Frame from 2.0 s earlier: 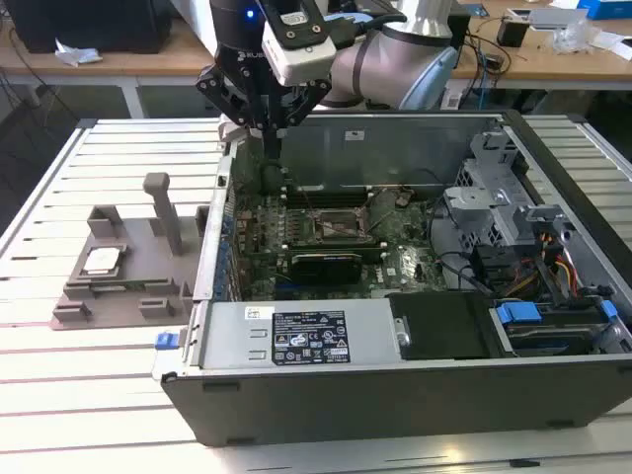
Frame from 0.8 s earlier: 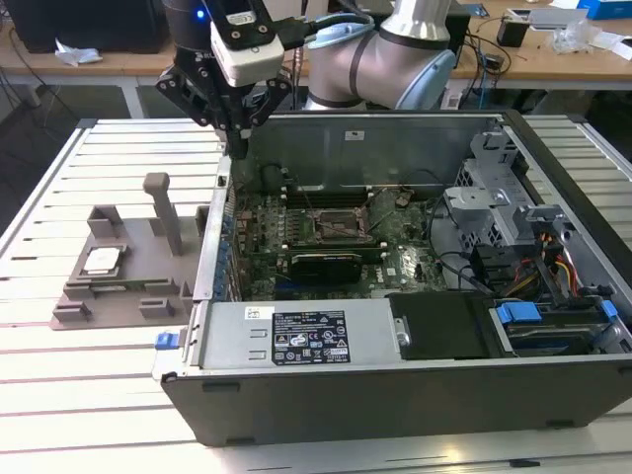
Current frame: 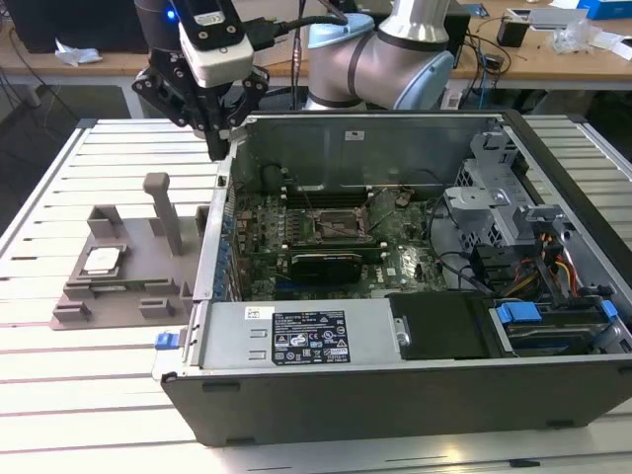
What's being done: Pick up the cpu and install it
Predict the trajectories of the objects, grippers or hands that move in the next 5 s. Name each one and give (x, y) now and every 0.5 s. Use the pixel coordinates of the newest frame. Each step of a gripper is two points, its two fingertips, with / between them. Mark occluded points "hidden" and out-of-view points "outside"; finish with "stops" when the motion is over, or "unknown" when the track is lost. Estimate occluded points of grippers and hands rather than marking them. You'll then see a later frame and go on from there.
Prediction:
gripper: (223, 155)/(222, 155) (213, 155)/(212, 155) (205, 156)/(204, 156) (192, 156)/(192, 156) (182, 156)/(181, 156) (173, 156)/(173, 156) (159, 157)/(159, 157) (151, 157)/(150, 157) (141, 157)/(140, 157) (129, 157)/(129, 157) (119, 158)/(118, 158)

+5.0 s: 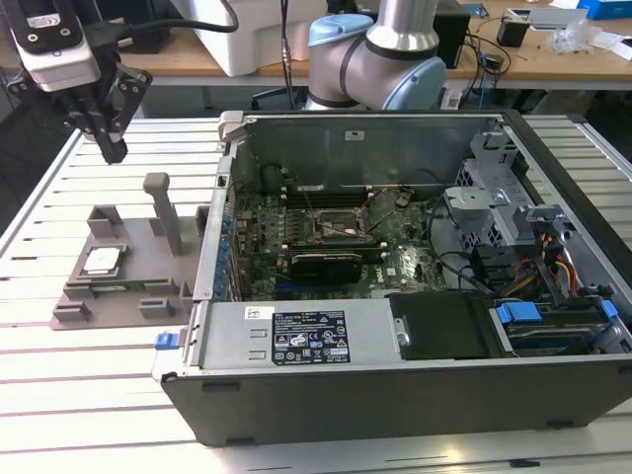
gripper: (119, 158)/(118, 158) (108, 158)/(108, 158) (100, 158)/(99, 158) (90, 158)/(89, 158) (77, 159)/(76, 159) (68, 159)/(67, 159) (58, 159)/(58, 159) (52, 159)/(51, 159) (41, 159)/(41, 159) (26, 159)/(26, 159) (18, 160)/(18, 160)

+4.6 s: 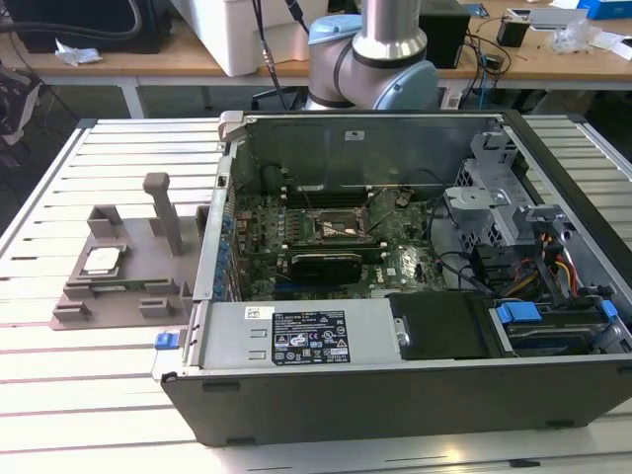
gripper: (23, 160)/(22, 160) (18, 160)/(18, 160) (18, 160)/(17, 160) (17, 160)/(17, 160) (26, 160)/(8, 160) (38, 158)/outside (38, 159)/outside (44, 170)/outside (48, 176)/(4, 175) (53, 180)/(9, 180) (58, 184)/(15, 183)

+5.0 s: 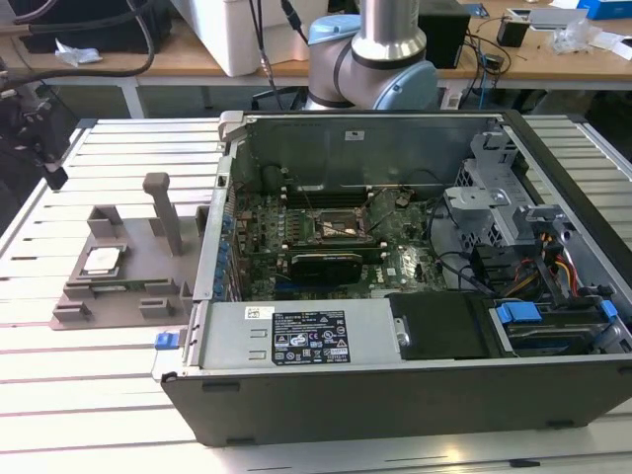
gripper: (58, 184)/(15, 183) (63, 185)/(19, 184) (69, 178)/(27, 178) (74, 174)/(33, 173) (80, 174)/(39, 173) (84, 176)/(43, 176) (89, 181)/(50, 180) (96, 187)/(57, 186) (95, 193)/(56, 193) stops

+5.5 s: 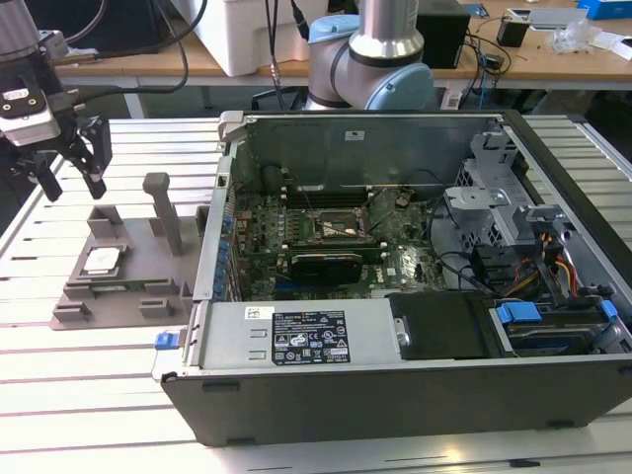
gripper: (98, 195)/(58, 196) (99, 197)/(59, 198) (100, 199)/(60, 200) (101, 201)/(61, 202) (102, 203)/(62, 204) (102, 205)/(63, 206) (103, 207)/(64, 208) (104, 208)/(65, 210) stops

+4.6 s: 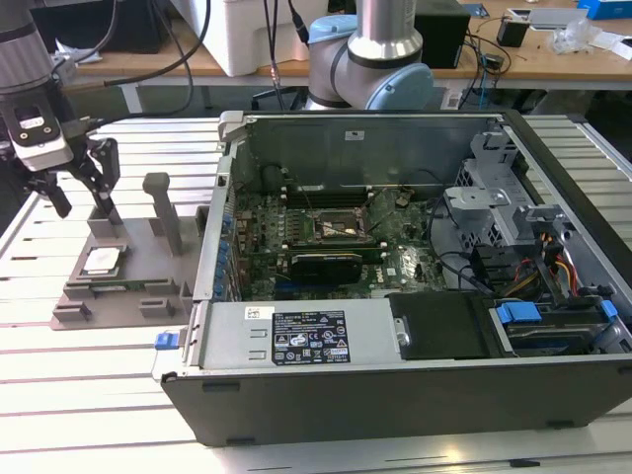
gripper: (106, 211)/(67, 213) (106, 213)/(68, 214) (107, 214)/(69, 215) (107, 215)/(69, 217) (108, 216)/(70, 218) (109, 219)/(71, 220) (109, 220)/(72, 221) (110, 221)/(72, 222) (111, 223)/(74, 224) (113, 227)/(76, 228) (114, 231)/(77, 232)

